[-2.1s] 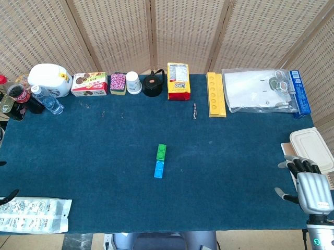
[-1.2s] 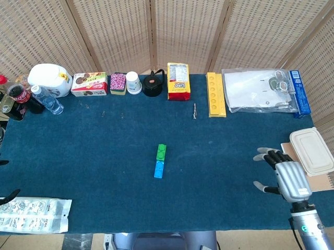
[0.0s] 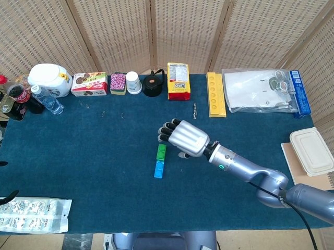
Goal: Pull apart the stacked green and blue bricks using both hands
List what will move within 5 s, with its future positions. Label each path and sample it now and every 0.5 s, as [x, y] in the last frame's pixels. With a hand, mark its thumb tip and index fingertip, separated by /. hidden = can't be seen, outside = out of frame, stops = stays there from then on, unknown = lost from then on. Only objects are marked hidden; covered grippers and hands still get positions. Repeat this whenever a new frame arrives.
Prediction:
green brick: [161, 152] [161, 152] hidden hidden hidden hidden hidden [169, 150] [188, 139] [201, 145] [202, 156]
long blue brick: [160, 162] [160, 162] [160, 162] [160, 162] [160, 162] [161, 163] [161, 163] [162, 157] [177, 141] [189, 142] [191, 148]
left robot hand: [18, 191]/[7, 163] [16, 194]/[5, 166] [14, 196]/[3, 167] [12, 196]/[1, 168] [13, 195]/[3, 167] [13, 196]/[2, 168] [15, 196]/[4, 168] [26, 192]/[19, 163] [48, 187]/[46, 157] [81, 178]/[83, 149] [117, 174]/[122, 143]
right robot hand: [179, 155]/[159, 140] [164, 155]/[149, 147] [158, 158]/[141, 153] [156, 159]/[140, 154] [158, 158]/[145, 153] [165, 158]/[152, 153] [168, 158]/[156, 153] [173, 156]/[161, 147] [187, 146]/[185, 133] [197, 153]/[201, 139] [198, 161]/[204, 146]

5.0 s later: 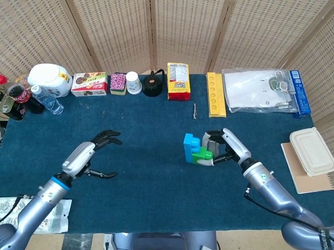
green brick: [202, 156] [201, 161] [198, 164] [193, 165] [190, 165] [189, 165] [188, 164] [190, 164] [194, 163] [198, 165] [202, 168]
long blue brick: [191, 148] [191, 153] [188, 157] [183, 160] [179, 160] [176, 160] [174, 158] [176, 155] [164, 154] [142, 154] [118, 154]
left robot hand: [117, 174]/[122, 143] [148, 172]/[154, 146] [162, 171]/[169, 150] [168, 171]/[173, 153] [171, 171]/[174, 153] [173, 170]/[175, 151] [175, 169]/[176, 149] [172, 166]/[173, 147] [157, 160]/[159, 145] [138, 157]/[138, 143] [120, 157]/[120, 143]
right robot hand: [198, 161]/[204, 146] [197, 166]/[203, 151] [193, 170]/[199, 154] [189, 172]/[194, 156] [186, 172]/[191, 157] [185, 172]/[189, 157] [184, 171]/[189, 156] [185, 171]/[191, 155] [190, 170]/[196, 155] [196, 171]/[199, 158] [200, 175]/[199, 163]

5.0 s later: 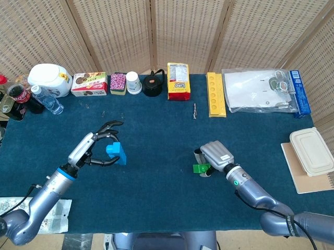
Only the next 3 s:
long blue brick: [117, 154] [111, 154] [115, 154] [119, 145] [121, 136] stops
left robot hand: [119, 157]/[118, 143] [114, 158]/[113, 144] [118, 157]/[117, 145] [126, 158]/[128, 135] [123, 158]/[126, 122] [87, 163]/[81, 125] [53, 178]/[40, 140]
right robot hand: [200, 175]/[199, 163] [203, 172]/[197, 159] [204, 167]/[193, 146] [223, 156]/[216, 133] [250, 147]/[250, 125] [276, 155]/[278, 133] [288, 171]/[292, 151]

